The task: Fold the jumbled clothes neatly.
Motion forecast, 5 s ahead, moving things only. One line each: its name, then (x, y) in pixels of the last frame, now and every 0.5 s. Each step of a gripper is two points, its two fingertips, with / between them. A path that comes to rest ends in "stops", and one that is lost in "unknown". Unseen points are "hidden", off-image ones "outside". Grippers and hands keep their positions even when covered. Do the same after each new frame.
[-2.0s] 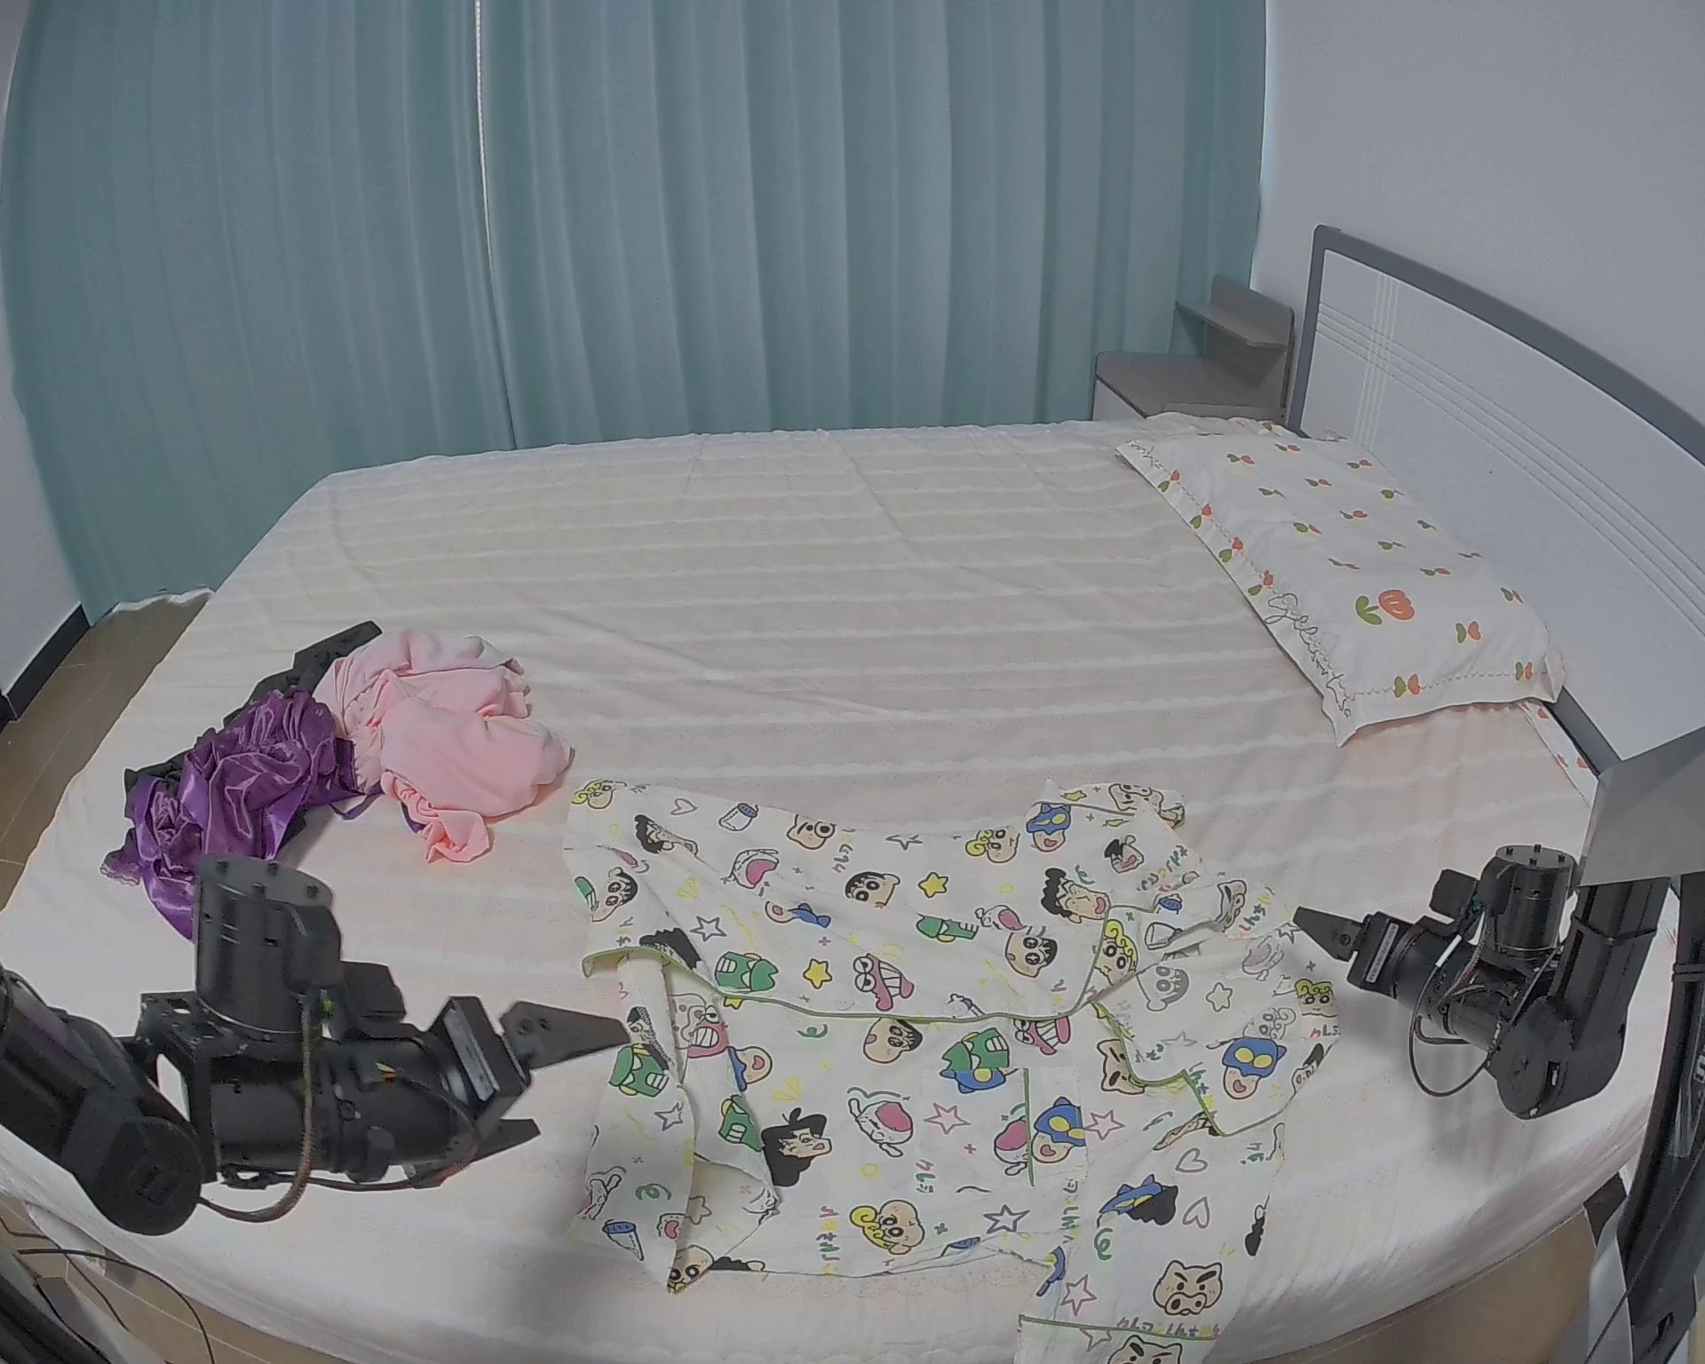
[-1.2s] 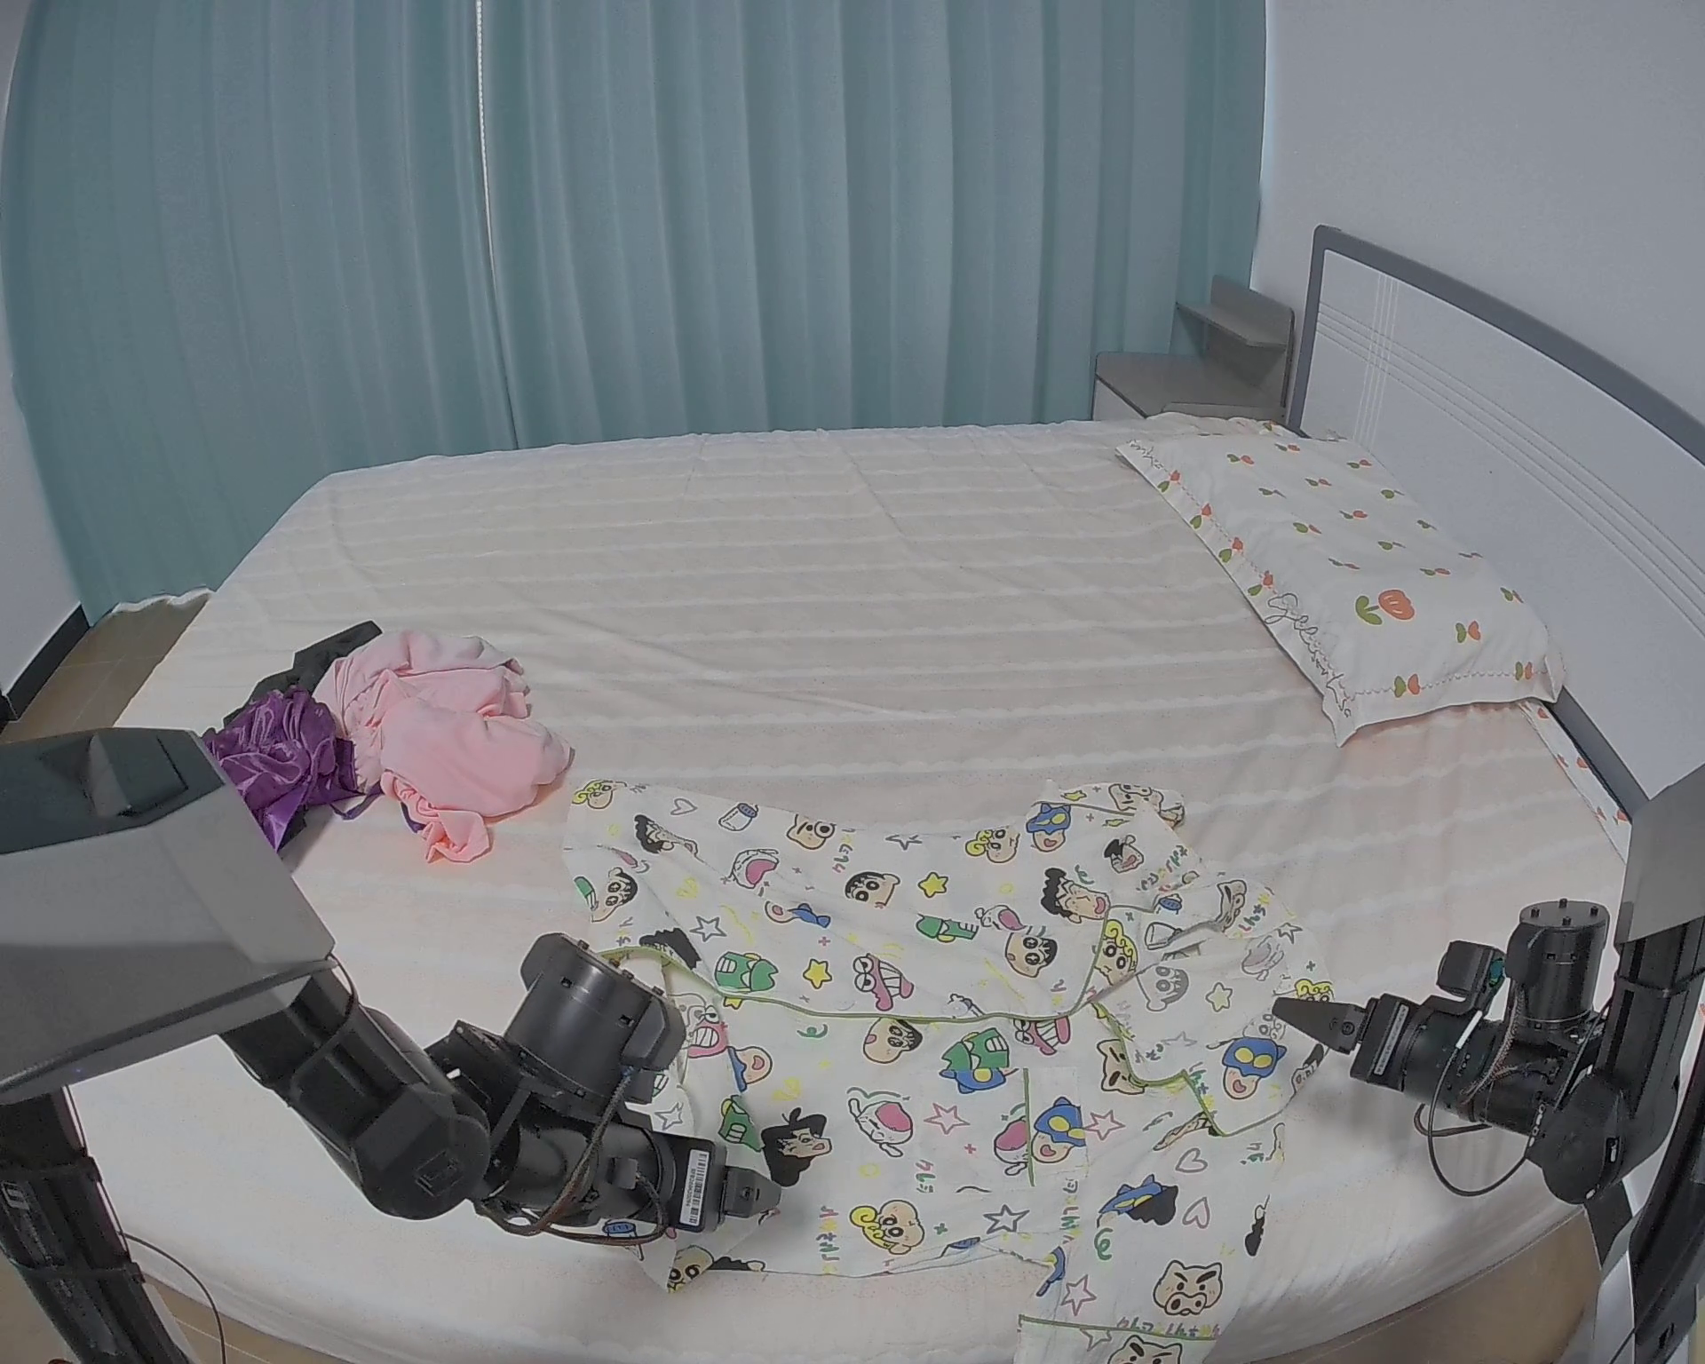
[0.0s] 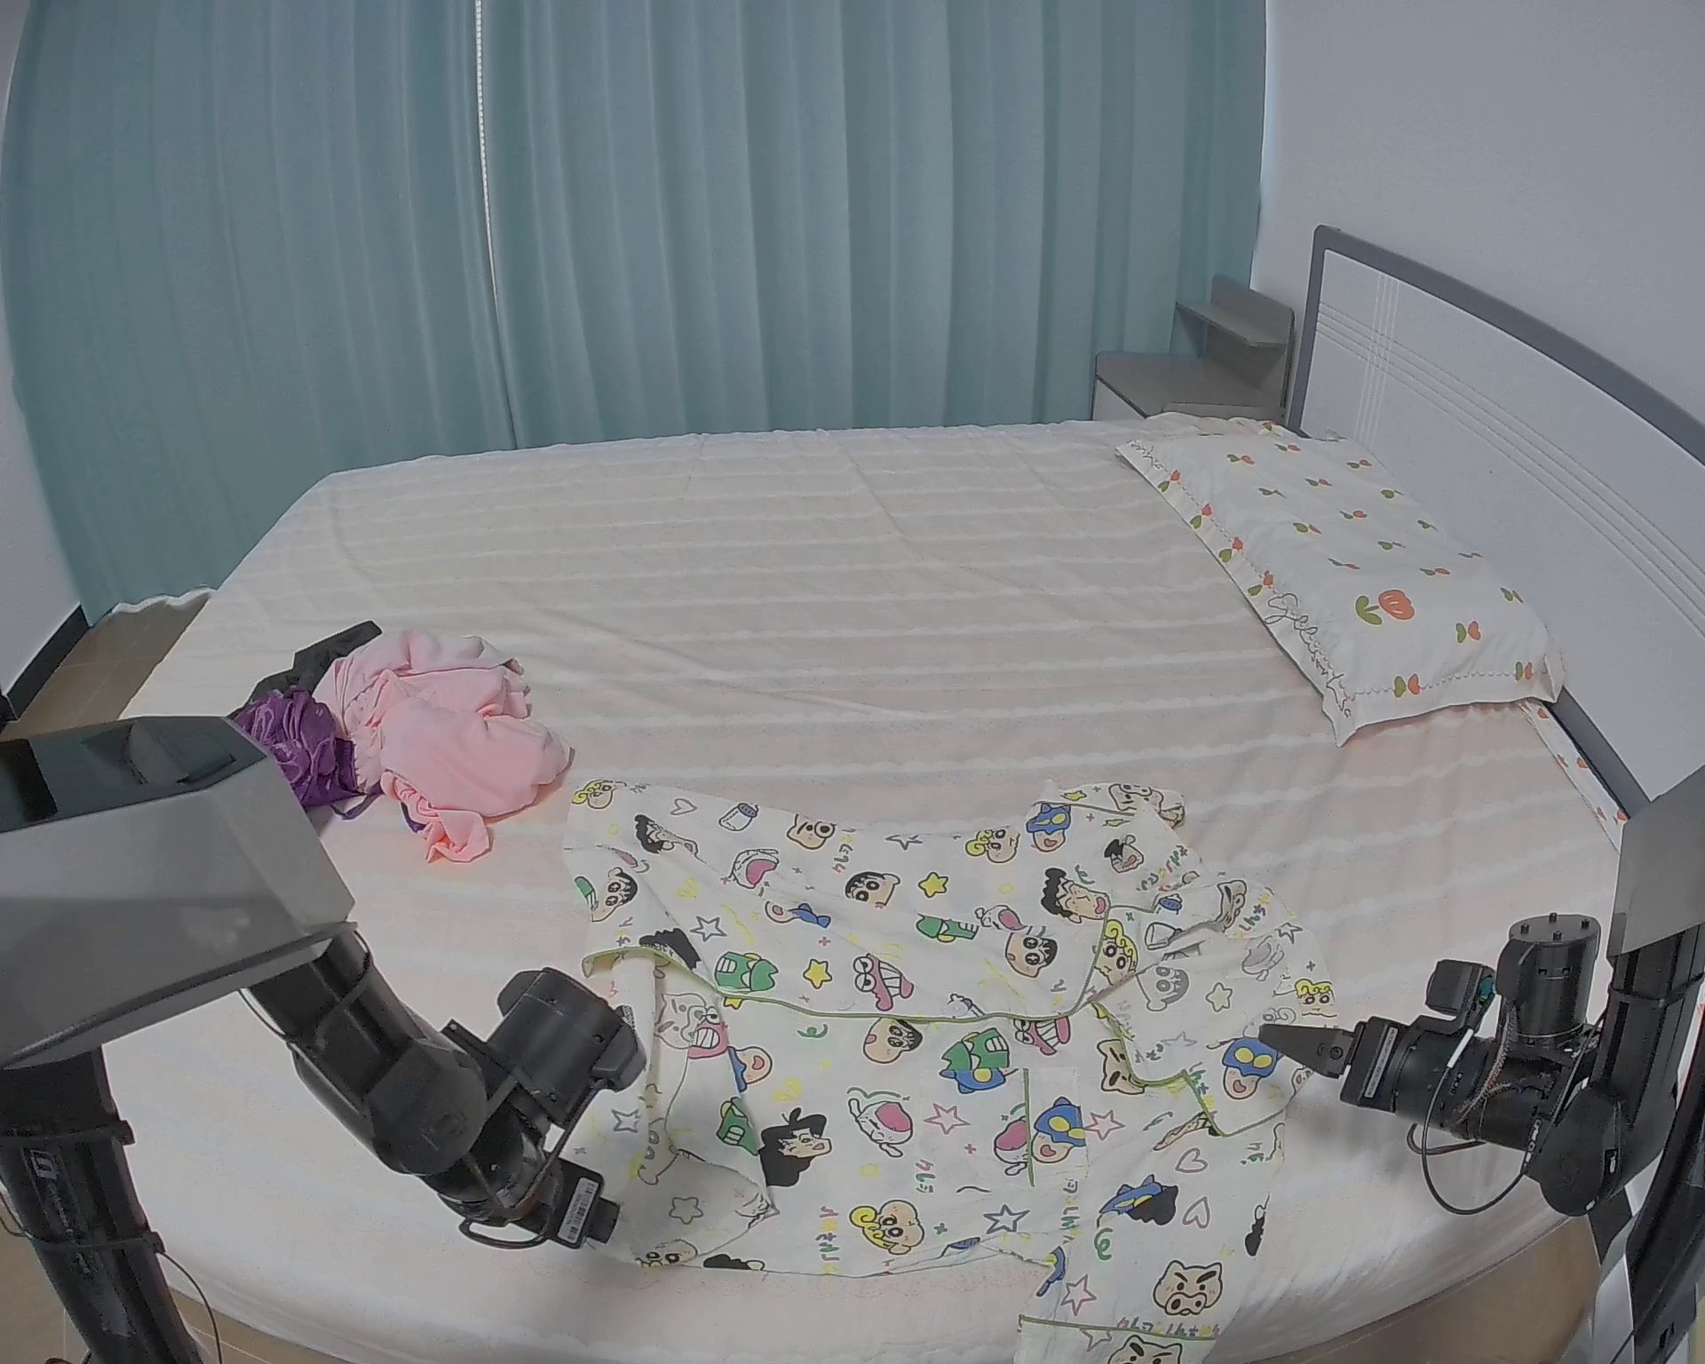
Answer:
robot's left gripper: (448, 1164)/(579, 1224) (362, 1211)/(494, 1264) (343, 1212)/(471, 1238) (314, 1188)/(433, 1194) (428, 1128)/(539, 1088) (592, 1171)/(711, 1108) (613, 1197)/(728, 1125) (637, 1152)/(690, 1119) (594, 1072)/(599, 1069) (549, 1011)/(554, 1008) (522, 1012)/(535, 1002)

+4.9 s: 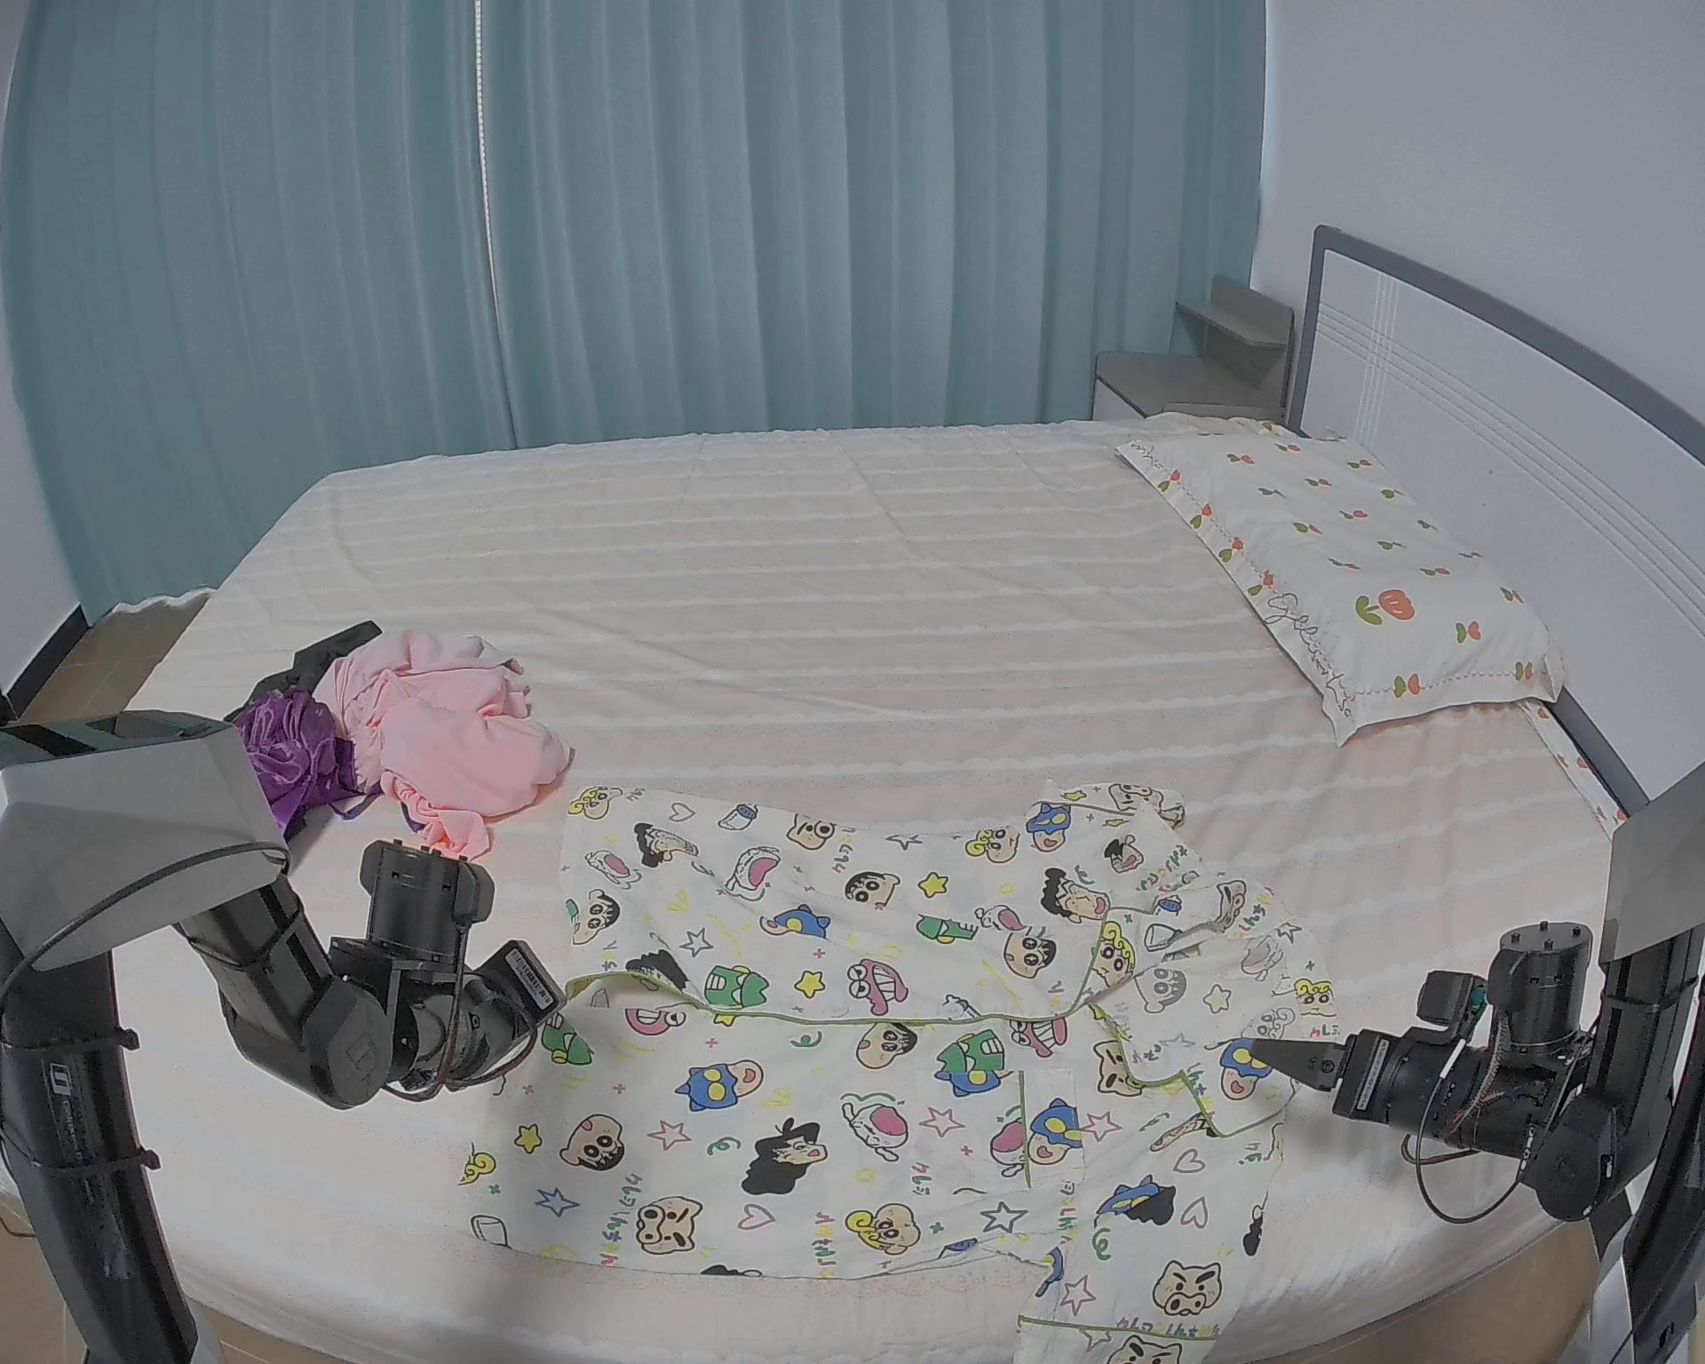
robot's left gripper: (531, 1010)/(535, 1007) (466, 1030)/(546, 951) (524, 947)/(587, 855) (604, 988)/(680, 903) (584, 991)/(657, 905) (554, 978)/(623, 892) (550, 967)/(615, 883) (548, 929)/(551, 925) (530, 965)/(534, 962) (514, 985)/(551, 951) (492, 1011)/(564, 926)

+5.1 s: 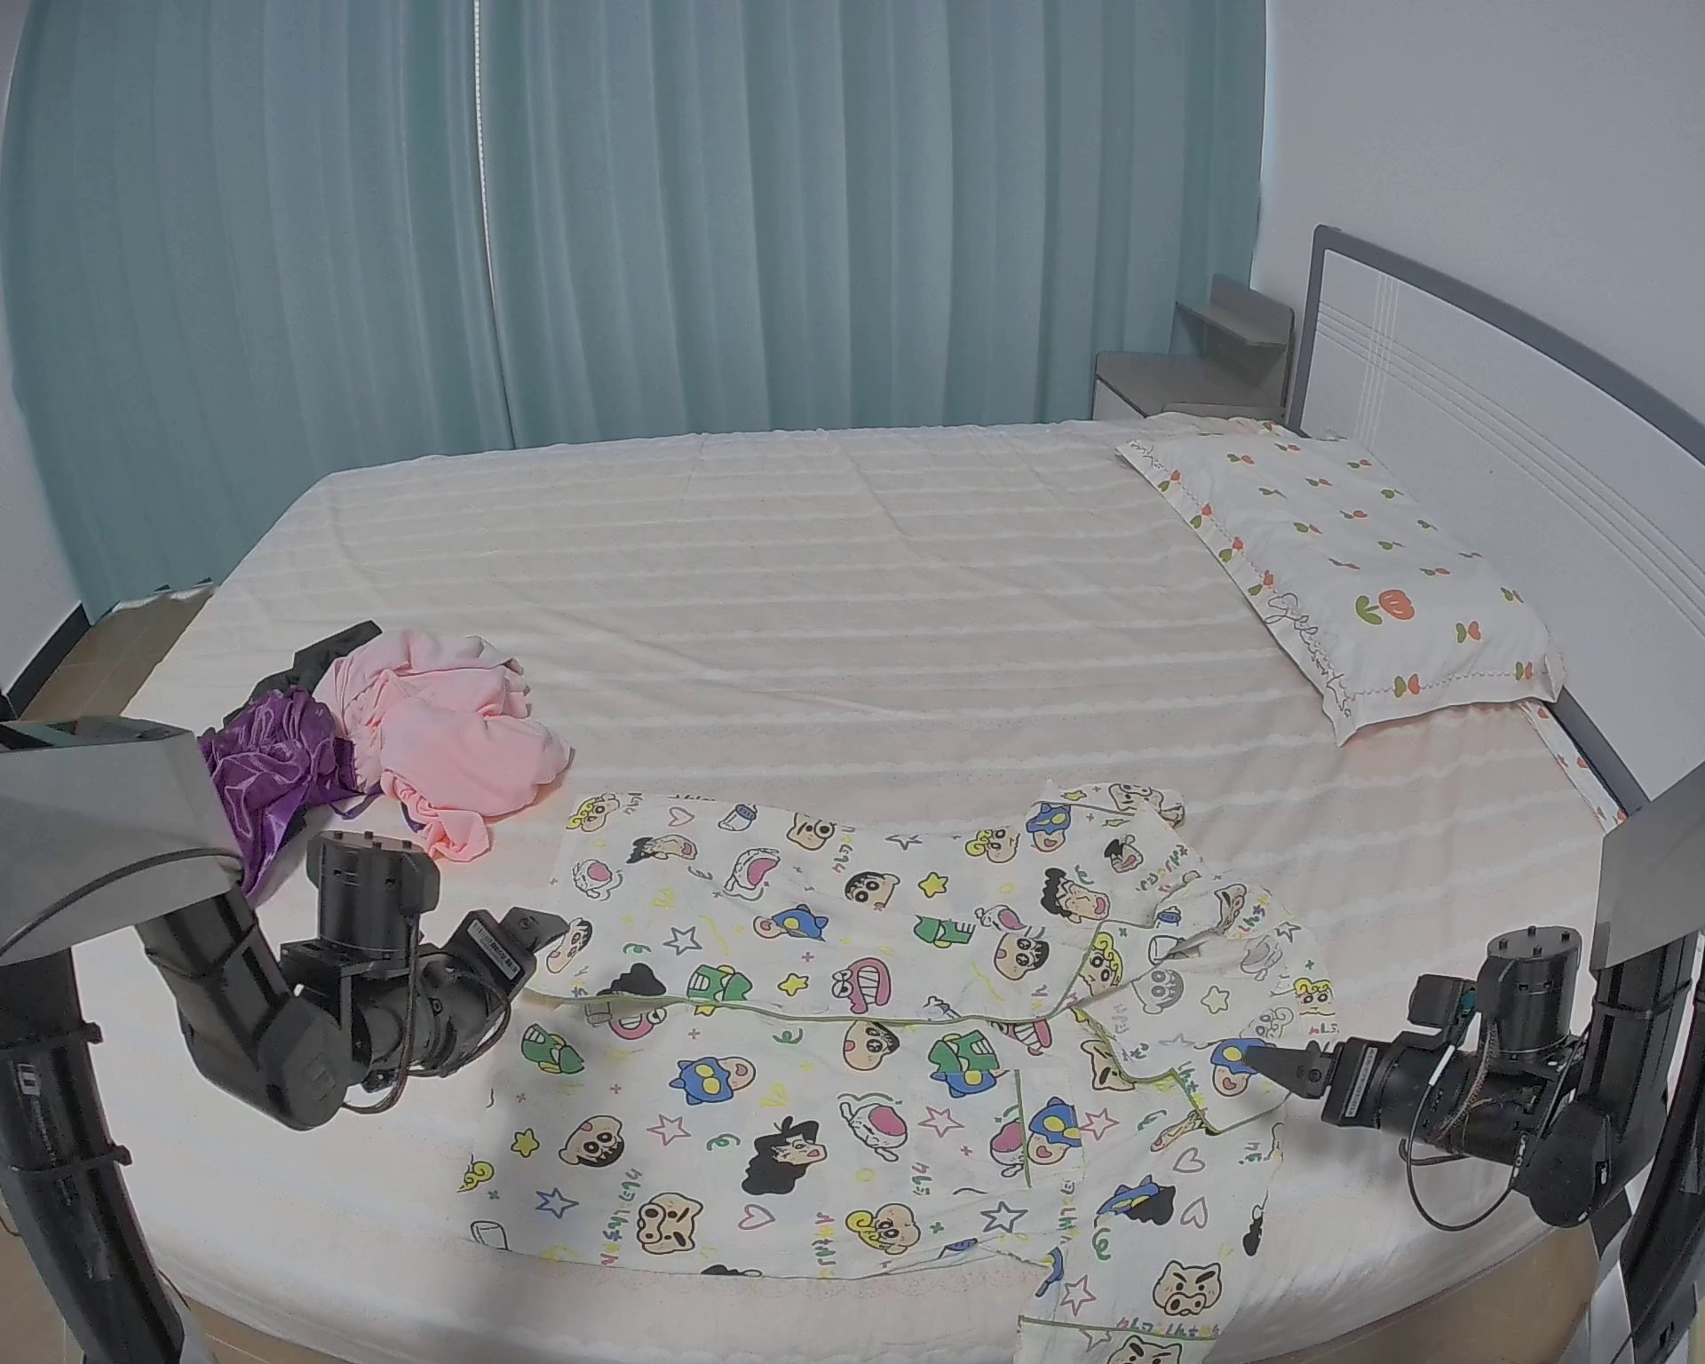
white cartoon-print pajama shirt: (906, 1044) (903, 1004) (904, 972) (906, 940) stops
robot's left gripper: (492, 1027)/(560, 937) (485, 1093)/(553, 1000) (480, 1110)/(558, 1029) (502, 1112)/(588, 1041) (532, 1066)/(548, 1053) (518, 1017)/(522, 1014) (516, 1021)/(519, 1018) (515, 1026)/(519, 1023) (517, 1034)/(520, 1031) (517, 1041)/(521, 1038) (512, 1056)/(516, 1054)
robot's right gripper: (1248, 1052)/(1331, 1062) (1202, 1102)/(1294, 1105) (1199, 1105)/(1292, 1107) (1196, 1105)/(1288, 1107) (1170, 1131)/(1265, 1127) (1117, 1232)/(1224, 1206) (1083, 1218)/(1192, 1186) (1110, 1209)/(1191, 1187) (1167, 1208)/(1173, 1206) (1222, 1168)/(1228, 1166) (1232, 1148)/(1239, 1146)

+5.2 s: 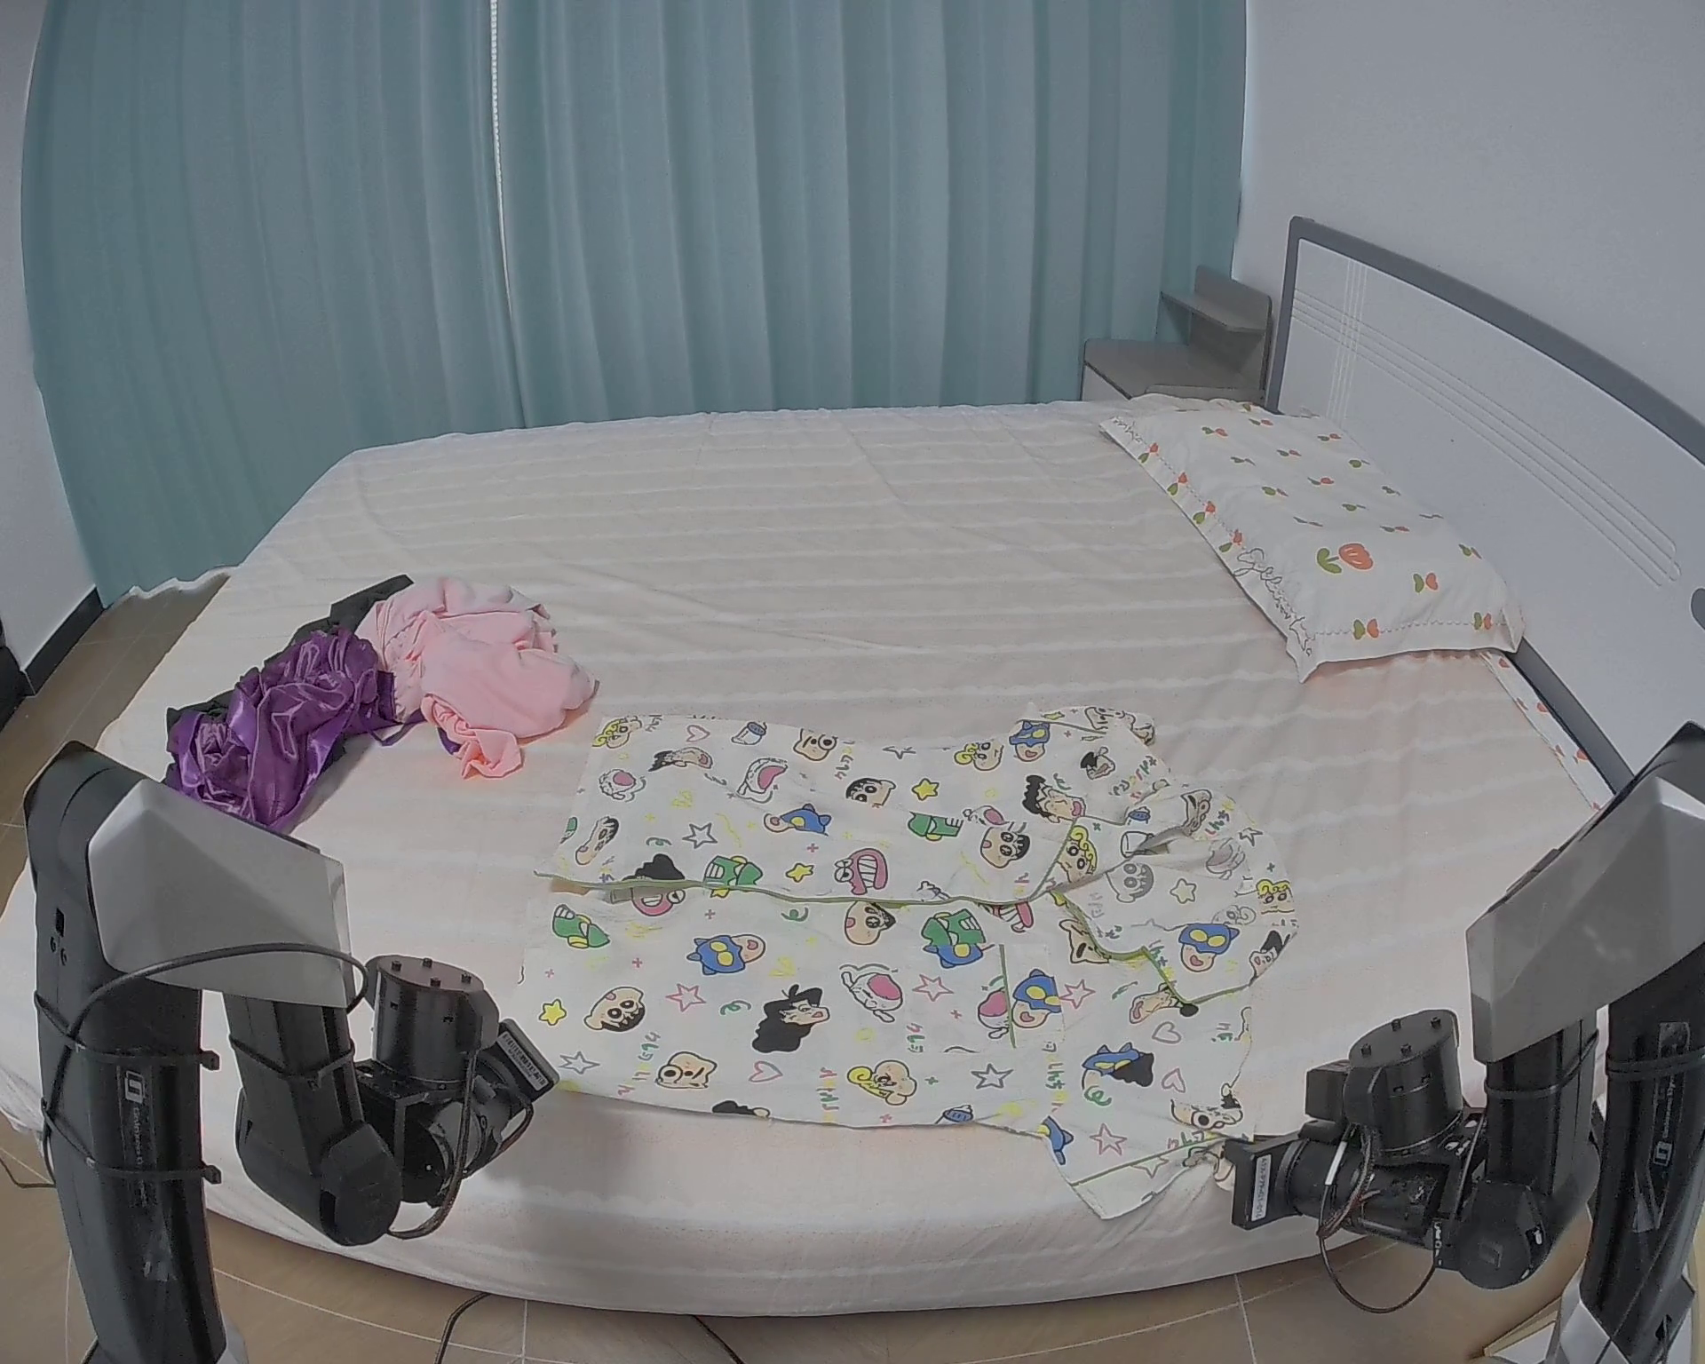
white cartoon-print pajama shirt: (911, 938) (911, 944) (911, 952) (911, 968) (910, 989) (909, 1006) (910, 998) (913, 981) (911, 954) (901, 940) (898, 934)
robot's left gripper: (511, 1063)/(514, 1060) (511, 1081)/(515, 1078) (503, 1103)/(507, 1101) (501, 1130)/(506, 1128) (488, 1158)/(492, 1157) (474, 1207)/(479, 1206) (483, 1182)/(489, 1181) (519, 1070)/(524, 1068) (523, 1006)/(527, 1003) (506, 970)/(510, 967) (518, 938)/(522, 935)
robot's right gripper: (1235, 1154)/(1241, 1152) (1244, 1189)/(1250, 1186) (1257, 1227)/(1263, 1224) (1274, 1253)/(1280, 1250) (1289, 1274)/(1295, 1271) (1296, 1299)/(1303, 1295) (1288, 1238)/(1294, 1235) (1302, 1127)/(1308, 1125) (1302, 1041)/(1308, 1040) (1284, 972)/(1290, 971) (1250, 943)/(1255, 942)

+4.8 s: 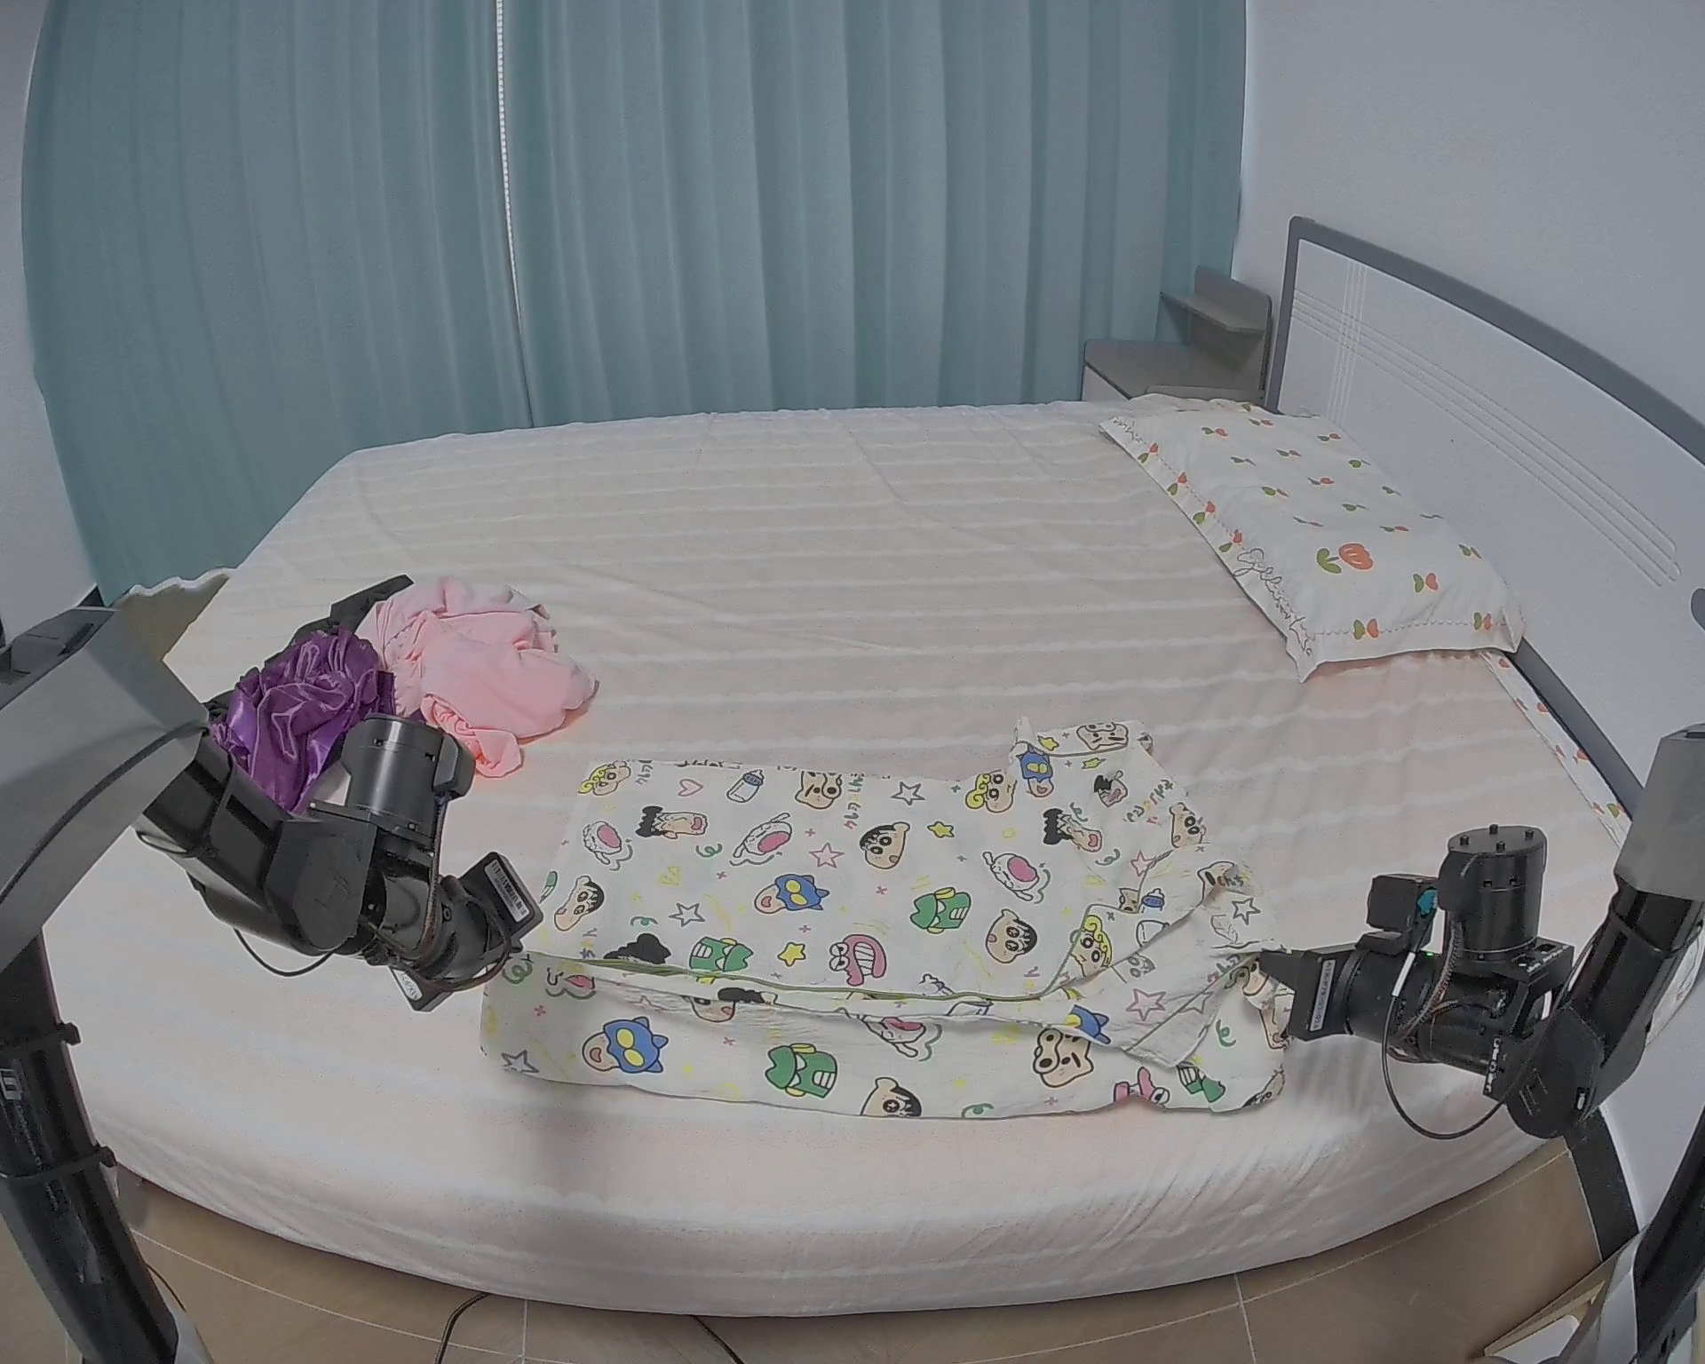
robot's left gripper: (512, 947)/(516, 944) (530, 938)/(533, 935) (551, 930)/(554, 927) (522, 962)/(595, 896) (499, 961)/(570, 872) (471, 987)/(525, 877) (473, 1009)/(522, 896) stops
robot's right gripper: (1262, 954)/(1267, 953) (1243, 925)/(1248, 925) (1242, 916)/(1247, 916) (1206, 906)/(1274, 918) (1220, 865)/(1287, 920) (1162, 912)/(1227, 976) (1142, 940)/(1208, 1000) (1136, 968)/(1207, 1024) (1162, 979)/(1176, 989) (1183, 984)/(1186, 986) (1183, 916)/(1252, 977)

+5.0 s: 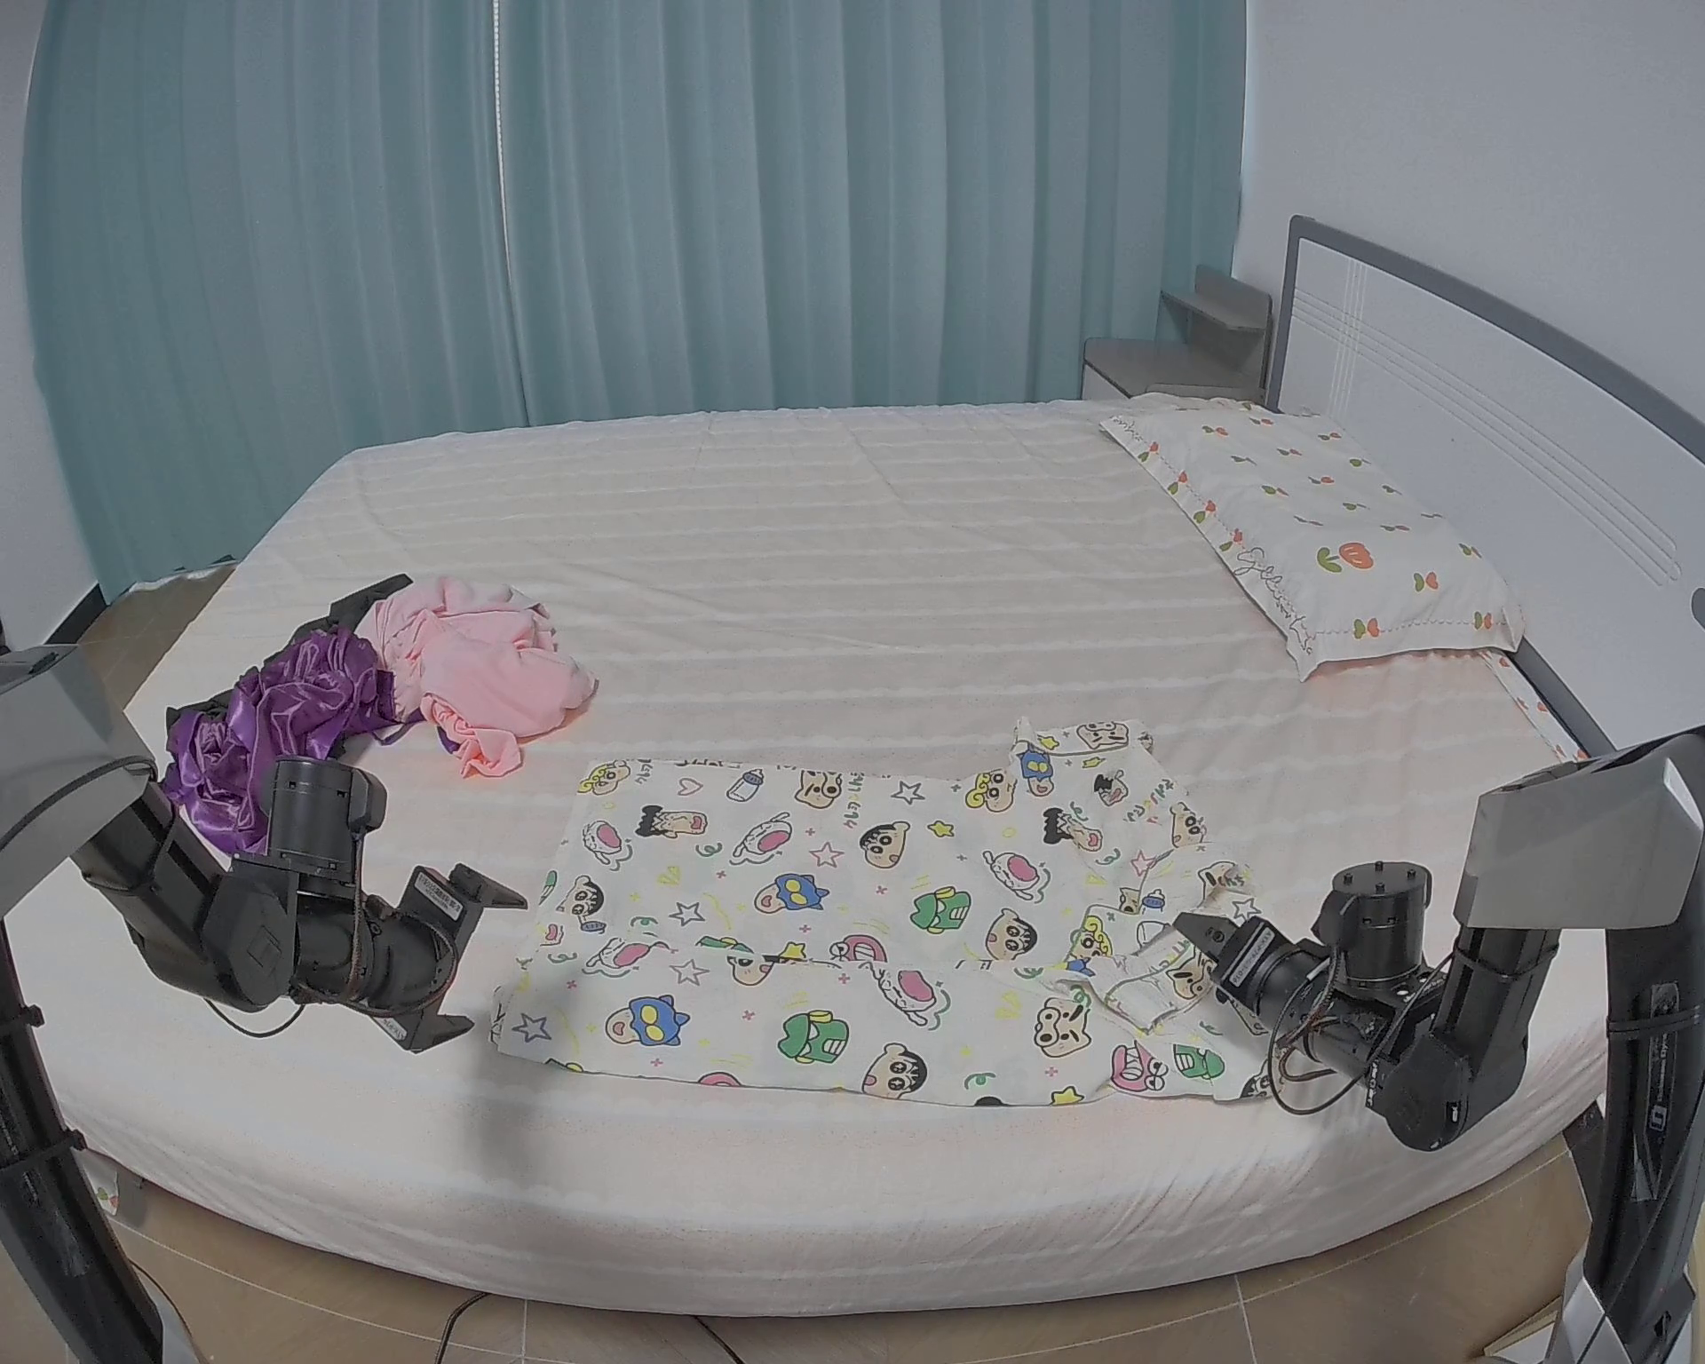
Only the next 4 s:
robot's right gripper: (1183, 916)/(1252, 977) (1170, 898)/(1241, 957) (1211, 935)/(1214, 937) (1223, 945)/(1226, 947) (1223, 951)/(1227, 954) (1235, 972)/(1239, 974) (1226, 934)/(1230, 936) (1207, 883)/(1212, 886) (1222, 997)/(1227, 999)

